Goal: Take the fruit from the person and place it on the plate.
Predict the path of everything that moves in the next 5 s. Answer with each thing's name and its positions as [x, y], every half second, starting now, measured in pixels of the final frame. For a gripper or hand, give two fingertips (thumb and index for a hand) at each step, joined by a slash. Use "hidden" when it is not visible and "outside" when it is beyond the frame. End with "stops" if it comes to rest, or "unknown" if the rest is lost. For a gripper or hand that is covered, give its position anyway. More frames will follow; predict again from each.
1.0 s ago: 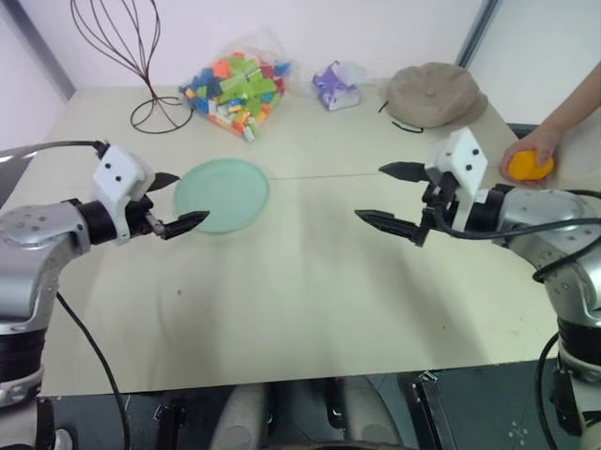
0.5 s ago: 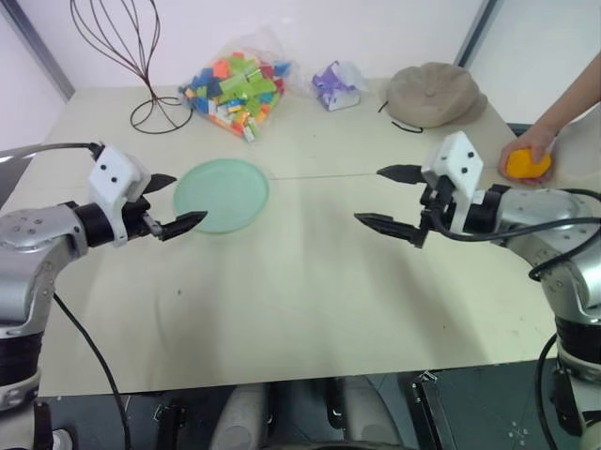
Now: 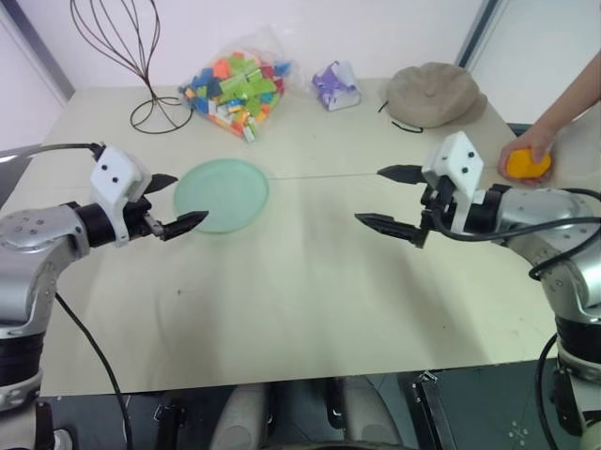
yellow-orange toy fruit: [528, 163] [527, 163] [374, 118] [307, 120] [310, 115] [313, 115] [314, 116] [308, 121] [244, 158] [215, 176] [225, 203]
left gripper: [178, 179]/[209, 212] [179, 178]/[209, 211] [183, 172]/[215, 205] [190, 165]/[222, 198] [191, 168]/[223, 202] [187, 161]/[220, 196] [182, 161]/[217, 195] [168, 157]/[205, 188] [145, 181]/[182, 209] [127, 205]/[165, 232] [129, 215]/[167, 242]
right gripper: [377, 172]/[354, 215] [377, 172]/[355, 214] [374, 163]/[349, 202] [359, 147]/[330, 172] [335, 138]/[309, 142] [320, 131]/[298, 125] [311, 126]/[295, 118] [301, 128]/[287, 122] [247, 155]/[228, 168] [222, 171]/[203, 188] [229, 193]/[209, 211]
human hand on the left: [536, 161]/[501, 172] [534, 160]/[501, 172] [379, 107]/[352, 113] [312, 109]/[288, 109] [318, 104]/[288, 109] [323, 104]/[290, 110] [325, 106]/[291, 110] [332, 61]/[300, 96] [432, 127]/[429, 128] [454, 142]/[455, 135] [448, 140]/[450, 133]

